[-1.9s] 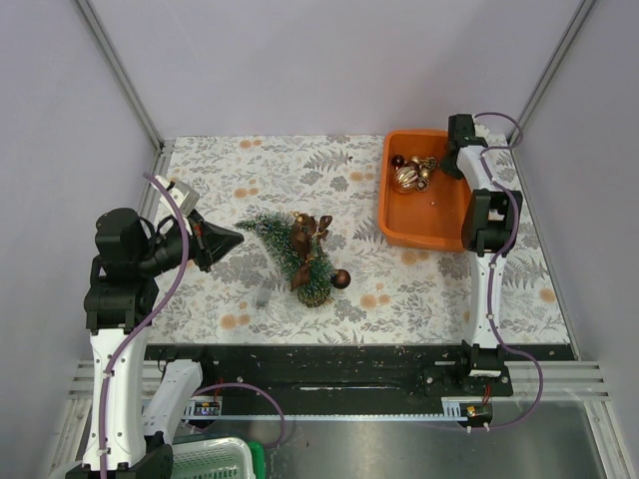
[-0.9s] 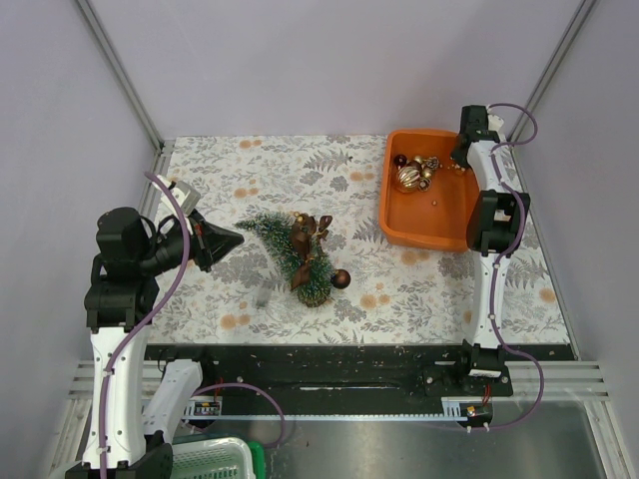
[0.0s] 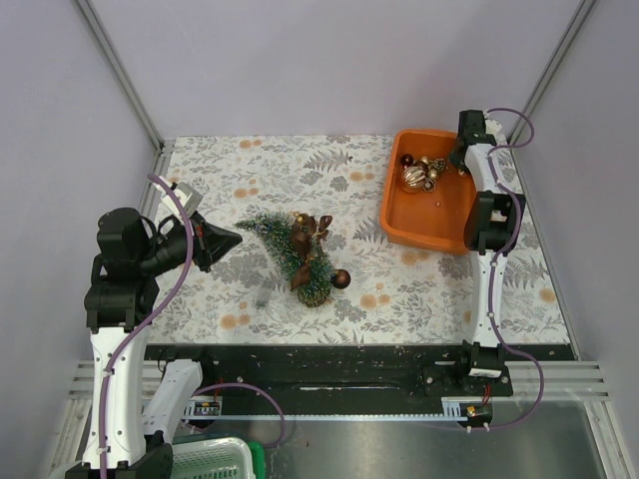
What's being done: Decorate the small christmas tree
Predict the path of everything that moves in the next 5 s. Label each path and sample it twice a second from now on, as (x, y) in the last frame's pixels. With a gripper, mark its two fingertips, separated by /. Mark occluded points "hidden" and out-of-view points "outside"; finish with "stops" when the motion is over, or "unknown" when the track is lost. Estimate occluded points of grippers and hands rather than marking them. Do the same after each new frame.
small shiny gold ornament: (463, 170) hidden hidden hidden hidden (355, 213) hidden hidden hidden hidden hidden
robot's left gripper: (241, 235)/(241, 235) (241, 235)/(241, 235) (241, 236)/(241, 236) (241, 238)/(241, 238) (240, 239)/(242, 242) (233, 238)/(248, 251) (236, 241)/(251, 256) (241, 242)/(252, 252) (246, 243)/(250, 247) (244, 237)/(253, 246) (250, 237)/(255, 241)
robot's right gripper: (457, 165)/(470, 173) (460, 171)/(469, 177) (454, 185)/(463, 192) (403, 194)/(414, 199) (395, 220)/(406, 223) (341, 215)/(354, 214) (287, 219)/(301, 212) (263, 222)/(278, 213) (242, 232)/(256, 221) (239, 229)/(253, 217) (234, 227)/(247, 215)

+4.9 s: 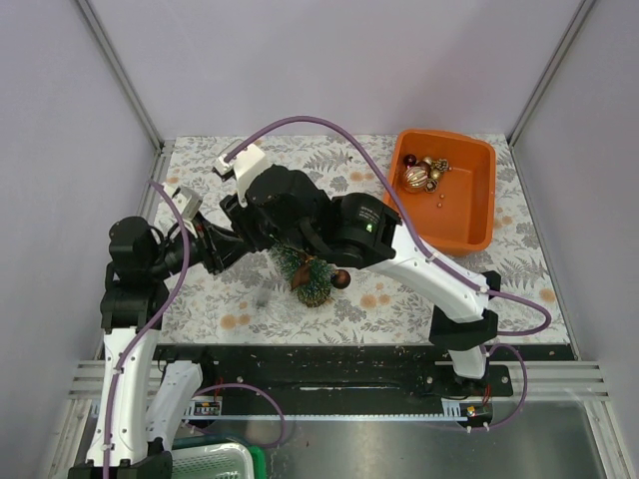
robot's right gripper: (235, 227)/(248, 215) (235, 222)/(248, 210) (234, 222)/(248, 209) (231, 225)/(244, 212) (229, 225)/(242, 211) (230, 223)/(243, 210) (227, 224)/(240, 210) (224, 225)/(237, 211) (222, 222)/(235, 208) (225, 224)/(238, 211) (230, 219)/(243, 205)

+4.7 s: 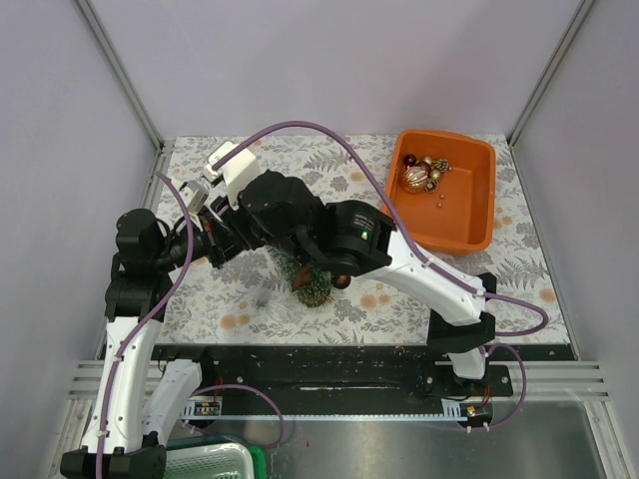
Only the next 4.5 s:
robot's left gripper: (257, 236)/(257, 236) (257, 236)/(257, 236) (256, 236)/(256, 236) (256, 236)/(256, 236) (256, 236)/(256, 236) (256, 236)/(256, 236) (251, 239)/(255, 242) (226, 237)/(241, 244) (196, 231)/(223, 238) (179, 231)/(216, 238)
robot's right gripper: (228, 220)/(242, 207) (230, 219)/(243, 205) (243, 229)/(256, 216) (251, 222)/(264, 209) (259, 229)/(272, 216) (266, 224)/(291, 202) (282, 217)/(311, 195) (298, 209)/(329, 189) (315, 200)/(348, 183) (364, 198)/(399, 194)

